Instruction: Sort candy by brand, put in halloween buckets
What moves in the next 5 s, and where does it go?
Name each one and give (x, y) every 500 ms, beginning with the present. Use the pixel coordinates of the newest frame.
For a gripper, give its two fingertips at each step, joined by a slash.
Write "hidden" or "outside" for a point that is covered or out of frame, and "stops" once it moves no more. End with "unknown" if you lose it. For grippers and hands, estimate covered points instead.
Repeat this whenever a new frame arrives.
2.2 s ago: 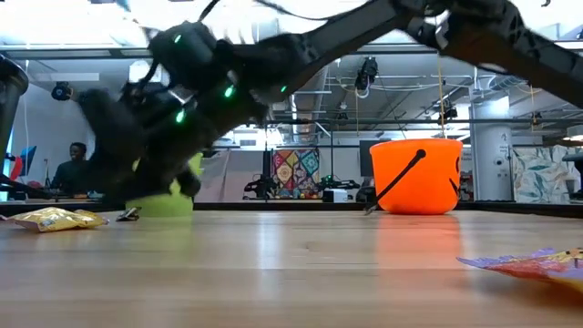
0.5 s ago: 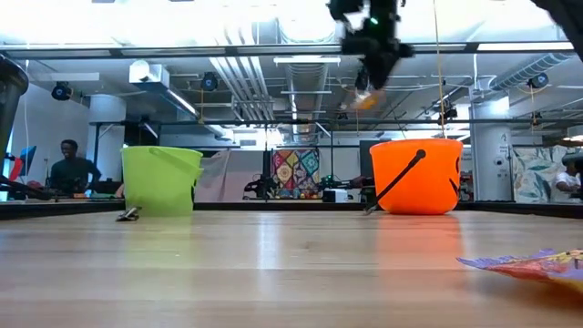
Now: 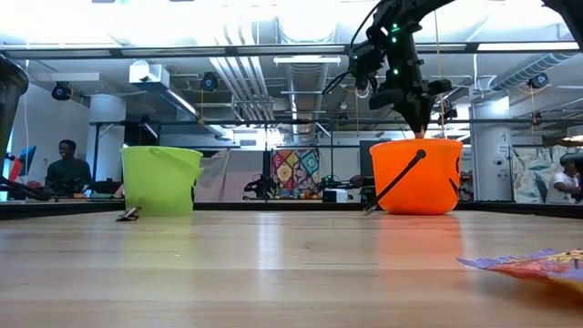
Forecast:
dark brown chocolate bar: (128, 215) (128, 215) (128, 215) (128, 215) (128, 215) (128, 214) (143, 210) (224, 211) (283, 220) stops
robot's right gripper: (421, 135)/(423, 134) (372, 109)/(385, 110) (229, 48)/(245, 65) (157, 134)/(179, 148) (121, 189)/(146, 199) (115, 209)/(137, 217) (137, 220)/(138, 220) (239, 166)/(239, 166) (279, 78)/(279, 78) (289, 147)/(291, 150) (295, 233)/(302, 232)

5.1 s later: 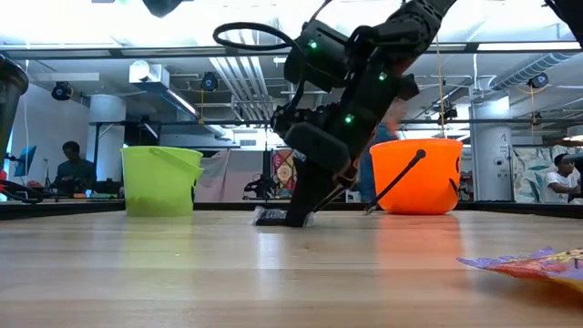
dark brown chocolate bar: (282, 218) (297, 111) hidden hidden hidden hidden (176, 117) hidden hidden hidden hidden
robot's left gripper: outside outside outside outside outside (268, 29)/(268, 28) (174, 115)/(175, 114) (161, 147)/(168, 146) (160, 120)/(170, 117) (194, 38)/(198, 22) (198, 20)/(200, 1)
robot's right gripper: (299, 241)/(304, 240) (309, 127)/(309, 128) outside outside outside (301, 26)/(310, 43) (315, 59)/(326, 73) (330, 65)/(341, 87) outside/(410, 43) outside outside

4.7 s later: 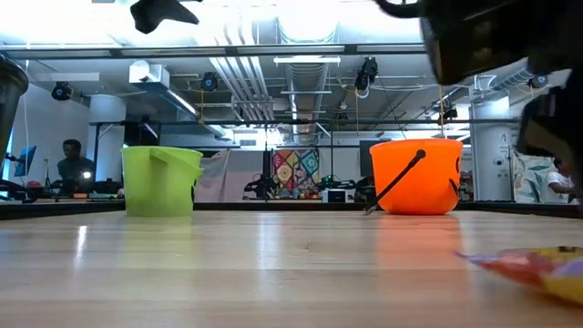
yellow, red and purple candy packet: (548, 272) (528, 249) (481, 128) hidden hidden hidden hidden hidden hidden hidden hidden
robot's left gripper: (199, 21)/(202, 2) (200, 24)/(203, 6) (207, 37)/(211, 20) (206, 31)/(210, 12) (212, 40)/(217, 22) (230, 30)/(234, 11) outside outside (141, 15)/outside (155, 63)/(147, 49) (156, 63)/(147, 49)
robot's right gripper: outside outside (446, 101)/(446, 101) (400, 109)/(401, 109) (396, 118)/(409, 120) (315, 14)/(321, 28) (341, 27)/(338, 43) (399, 30)/(394, 48) (444, 29)/(433, 48) (439, 57)/(433, 75) (437, 62)/(431, 80)

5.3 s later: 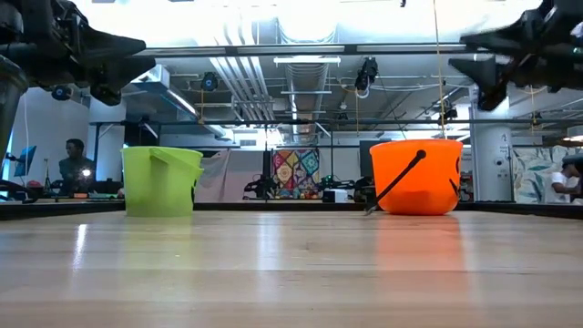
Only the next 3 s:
robot's right gripper: (452, 49)/(443, 69) (460, 92)/(449, 104) (459, 108)/(449, 118) stops

